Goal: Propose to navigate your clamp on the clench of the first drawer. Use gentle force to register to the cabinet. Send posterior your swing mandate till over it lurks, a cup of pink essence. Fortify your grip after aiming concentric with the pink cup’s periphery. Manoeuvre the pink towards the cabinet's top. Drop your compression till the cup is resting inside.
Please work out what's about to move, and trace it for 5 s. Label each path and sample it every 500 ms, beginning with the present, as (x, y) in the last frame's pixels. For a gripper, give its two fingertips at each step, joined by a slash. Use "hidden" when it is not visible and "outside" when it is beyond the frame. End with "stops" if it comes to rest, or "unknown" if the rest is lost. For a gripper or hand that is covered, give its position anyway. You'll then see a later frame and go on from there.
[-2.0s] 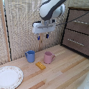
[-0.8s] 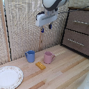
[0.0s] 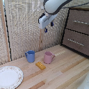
gripper: (51, 26)/(46, 31) (50, 23)/(45, 29) (51, 22)/(47, 29) (54, 21)/(50, 28) (57, 20)/(54, 28) (61, 17)/(57, 26) (66, 19)/(61, 27) (71, 17)/(66, 26) (74, 17)/(70, 25) (78, 18)/(74, 26) (83, 19)/(80, 27)

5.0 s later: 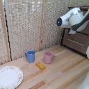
brown fabric drawer with metal handle: (80, 22) (80, 22) (80, 22) (77, 23) (76, 24) stops
gripper: (83, 19)/(80, 27) (84, 21)/(82, 27) (81, 22)/(81, 23) (76, 24)/(76, 25) (73, 25)/(72, 26) (72, 24)/(71, 28) (70, 20)/(68, 28) (69, 20)/(66, 29) (70, 23)/(66, 31) (72, 26)/(66, 34) (71, 29)/(65, 36)

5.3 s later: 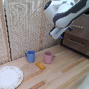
pink mug: (49, 57) (49, 57) (49, 57) (48, 57) (48, 57) (48, 57) (49, 57) (49, 57) (49, 53) (51, 47) (53, 40)
gripper: (70, 31)/(63, 37) (65, 35)/(59, 40) (59, 39)/(53, 44) (56, 46)/(50, 50) (53, 51)/(48, 56) (53, 52)/(48, 57) (51, 54)/(50, 56) (51, 55)/(51, 55) (50, 50)/(50, 50) (52, 45)/(52, 45) (56, 37)/(56, 37)

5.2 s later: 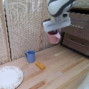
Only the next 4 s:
pink mug: (54, 37) (57, 31) (60, 26) (61, 20) (62, 11) (64, 3) hidden hidden (80, 3)
gripper: (58, 35)/(58, 35) (63, 28)/(63, 28) (65, 25)/(65, 26) (65, 20)/(65, 20) (64, 11)/(64, 11) outside outside outside outside

